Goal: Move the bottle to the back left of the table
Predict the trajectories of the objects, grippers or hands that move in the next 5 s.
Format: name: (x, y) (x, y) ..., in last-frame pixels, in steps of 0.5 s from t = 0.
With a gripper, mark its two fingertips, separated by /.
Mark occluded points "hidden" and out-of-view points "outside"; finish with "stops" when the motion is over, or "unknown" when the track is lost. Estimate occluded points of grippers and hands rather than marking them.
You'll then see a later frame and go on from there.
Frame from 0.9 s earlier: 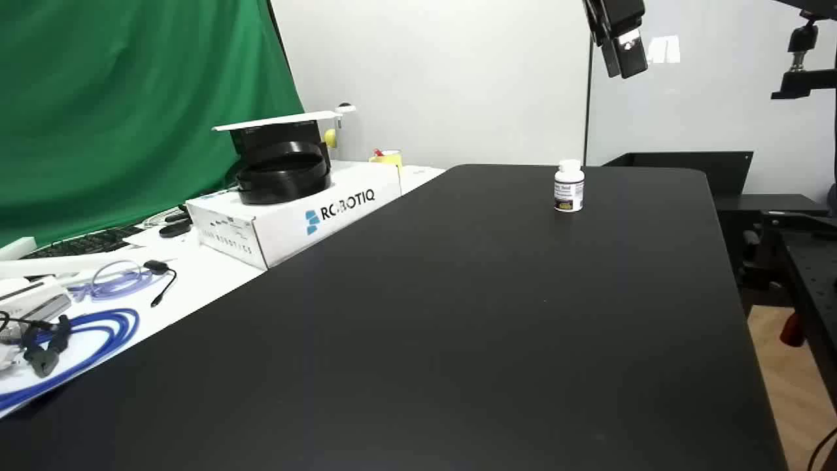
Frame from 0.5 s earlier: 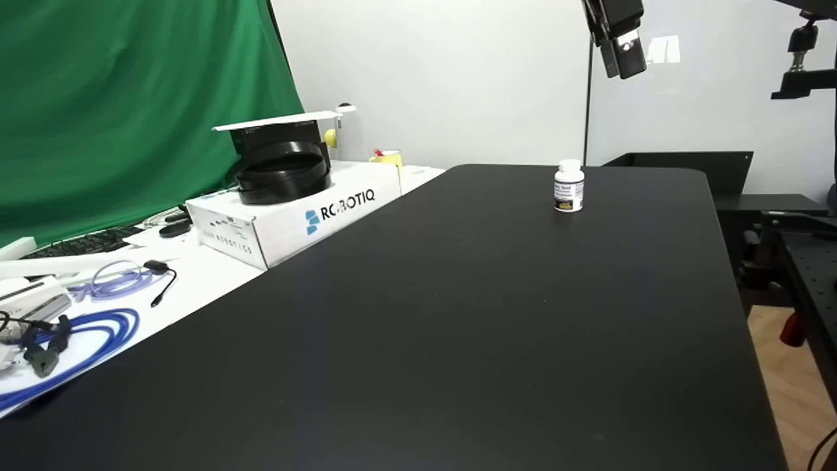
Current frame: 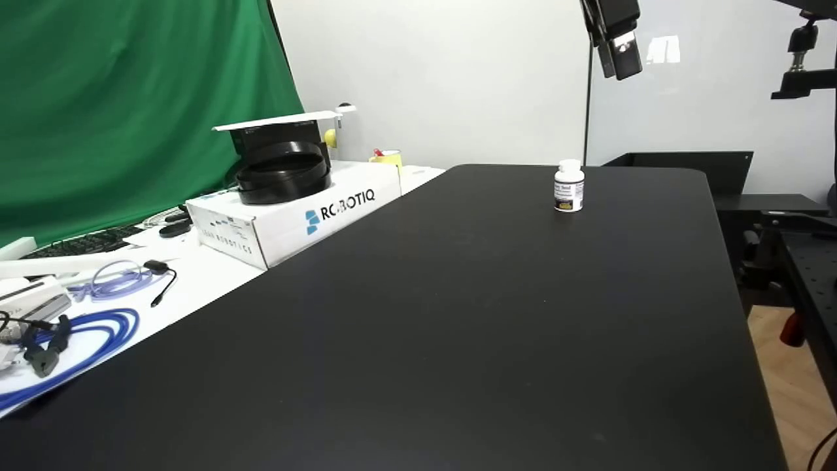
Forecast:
white pill bottle: (569, 186) (569, 186) (569, 186) (569, 186) (569, 186) (569, 186) (569, 186) (569, 186) (569, 186) (549, 174) (529, 162)
gripper: (613, 75)/(627, 77) (588, 71)/(585, 79) (580, 76)/(571, 87) (570, 92)/(558, 102) (569, 91)/(558, 102) (575, 109)/(564, 121) (576, 136)/(566, 149) (581, 148)/(570, 162) (578, 156)/(568, 170) (572, 164)/(568, 172) (552, 152)/(548, 159)

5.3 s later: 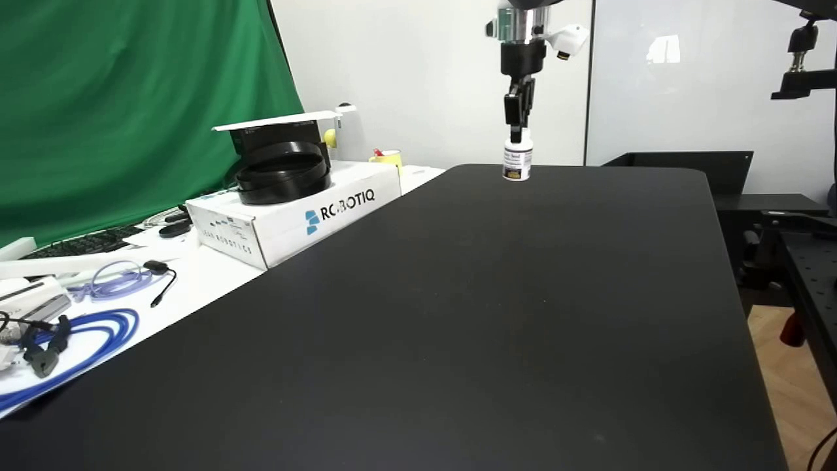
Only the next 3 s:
white pill bottle: (518, 156) (451, 151) (409, 173) (409, 198) (409, 224) (410, 246) (413, 253)
gripper: (521, 134)/(516, 141) (452, 126)/(447, 134) (409, 147)/(405, 156) (401, 184)/(398, 195) (402, 206)/(401, 218) (404, 219)/(404, 232) (407, 225)/(407, 238)

